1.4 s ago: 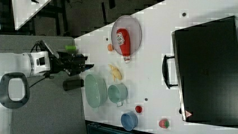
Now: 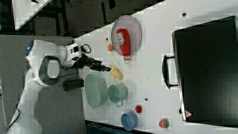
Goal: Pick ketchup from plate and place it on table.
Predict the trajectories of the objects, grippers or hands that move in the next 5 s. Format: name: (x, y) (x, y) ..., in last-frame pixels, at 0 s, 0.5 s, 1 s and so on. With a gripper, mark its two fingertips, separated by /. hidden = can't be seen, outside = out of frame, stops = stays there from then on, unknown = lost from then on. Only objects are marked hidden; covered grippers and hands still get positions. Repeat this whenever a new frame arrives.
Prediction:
red plush ketchup bottle: (124, 44) (124, 44) (124, 44) (124, 43) (124, 40) (123, 38) (111, 39) (101, 42) (119, 61) (135, 76) (142, 79)
black robot gripper: (111, 69)/(102, 62) (119, 60)/(110, 55) (127, 51)/(118, 48) (131, 45)/(122, 43) (131, 42)/(123, 41) (130, 39)/(123, 39) (118, 41)/(110, 40) (110, 45)/(102, 44) (127, 64)/(119, 62) (141, 80)/(133, 77) (148, 83)/(139, 80)

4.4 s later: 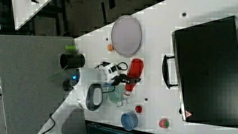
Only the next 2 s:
red plush ketchup bottle: (134, 76) (140, 78) (143, 80) (143, 81) (144, 81)
black robot gripper: (140, 80)/(132, 77) (147, 83)/(138, 79) (133, 80)/(124, 74) (112, 75)/(102, 65) (101, 73)/(91, 61)

